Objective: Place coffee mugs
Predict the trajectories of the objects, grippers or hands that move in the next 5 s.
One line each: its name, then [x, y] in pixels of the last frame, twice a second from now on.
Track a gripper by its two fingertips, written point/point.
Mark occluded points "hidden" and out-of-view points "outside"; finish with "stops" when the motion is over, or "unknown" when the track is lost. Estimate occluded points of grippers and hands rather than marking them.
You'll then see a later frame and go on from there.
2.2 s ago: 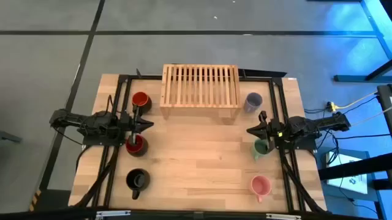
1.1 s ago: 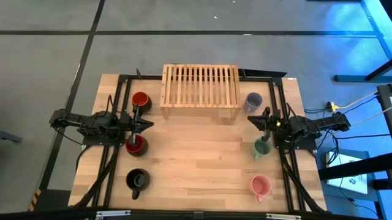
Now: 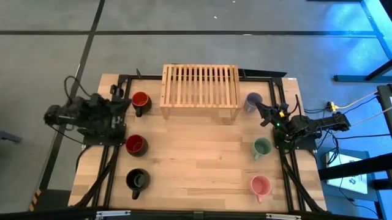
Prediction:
black mug with dark red interior: [137, 145] [137, 145] [137, 145] [137, 145] [137, 145] [135, 149] [144, 135] [166, 122] [179, 127] [189, 135] [191, 136]
robot's left gripper: [136, 100]/[135, 101] [154, 116]/[154, 117] [152, 128]/[152, 130] [133, 128]/[135, 135] [133, 133]/[135, 139] [134, 139]/[134, 140] [140, 126]/[141, 127] [164, 105]/[165, 106] [175, 127]/[176, 128] [185, 129]/[185, 130] [186, 128]/[187, 129]
robot's right gripper: [256, 103]/[256, 103] [256, 104]/[256, 104] [254, 106]/[254, 106] [254, 106]/[254, 106] [254, 105]/[254, 105] [255, 105]/[255, 105] [255, 105]/[255, 105] [251, 110]/[251, 110] [251, 110]/[251, 110] [254, 106]/[254, 106] [254, 105]/[254, 105]

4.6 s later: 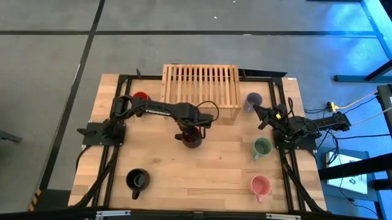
black mug with dark red interior: [191, 136] [191, 136] [191, 136] [191, 136] [191, 136] [192, 136] [193, 136] [193, 135] [195, 134] [197, 127] [194, 103]
robot's left gripper: [187, 129]/[187, 129] [186, 127]/[187, 129] [185, 122]/[187, 126] [179, 129]/[181, 133] [176, 135]/[176, 140] [176, 134]/[176, 139] [177, 137]/[177, 142] [182, 136]/[183, 140] [185, 137]/[185, 139] [190, 135]/[191, 137] [185, 106]/[186, 108]

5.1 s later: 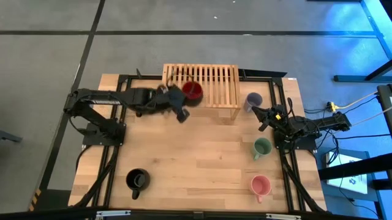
black mug with dark red interior: [192, 94] [170, 66] [165, 64] [168, 65] stops
robot's left gripper: [182, 99]/[184, 100] [164, 74]/[166, 75] [163, 73]/[165, 73] [167, 74]/[169, 74] [166, 74]/[171, 74] [165, 72]/[170, 73] [162, 71]/[167, 73] [137, 89]/[143, 90] [137, 108]/[142, 109] [136, 110]/[141, 111] [136, 113]/[141, 114]

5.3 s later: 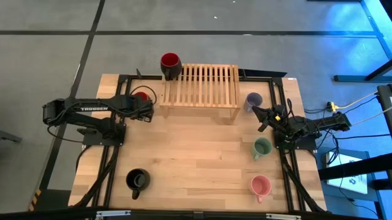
black mug with orange interior: [141, 103] [146, 98] [150, 92] [159, 87] [186, 79] [201, 69] [202, 68] [203, 70] stops
robot's left gripper: [135, 114]/[140, 115] [137, 112]/[139, 112] [137, 100]/[140, 101] [150, 95]/[152, 96] [172, 79]/[175, 80] [190, 68]/[192, 69] [190, 68]/[193, 69] [191, 70]/[194, 71] [194, 77]/[199, 79] [193, 77]/[198, 81] [187, 96]/[189, 102]

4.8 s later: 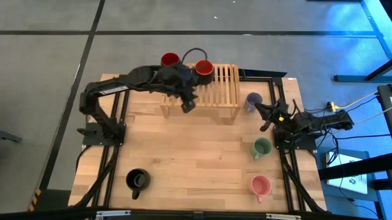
black mug with orange interior: [204, 73] [204, 73] [204, 73] [202, 71] [199, 70] [198, 69] [197, 69] stops
robot's left gripper: [194, 91]/[196, 97] [173, 94]/[175, 99] [165, 87]/[167, 93] [165, 87]/[167, 93] [165, 87]/[167, 93] [165, 87]/[167, 93] [165, 87]/[167, 93] [165, 87]/[167, 93] [165, 87]/[167, 93] [170, 85]/[173, 91] [184, 58]/[189, 64]
robot's right gripper: [255, 104]/[255, 104] [232, 98]/[233, 98] [214, 82]/[214, 82] [211, 78]/[212, 78] [209, 74]/[209, 73] [208, 73]/[208, 73] [207, 74]/[207, 74] [206, 74]/[206, 74] [204, 73]/[204, 73] [209, 72]/[210, 72] [221, 76]/[221, 75]

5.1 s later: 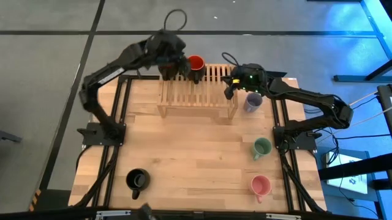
robot's left gripper: [184, 53]/[190, 59] [190, 53]/[196, 57] [187, 51]/[193, 56] [186, 57]/[192, 62] [188, 58]/[193, 61] [190, 59]/[191, 59] [189, 58]/[190, 58] [184, 55]/[185, 56] [184, 57]/[184, 57] [184, 56]/[187, 59] [187, 51]/[191, 55]

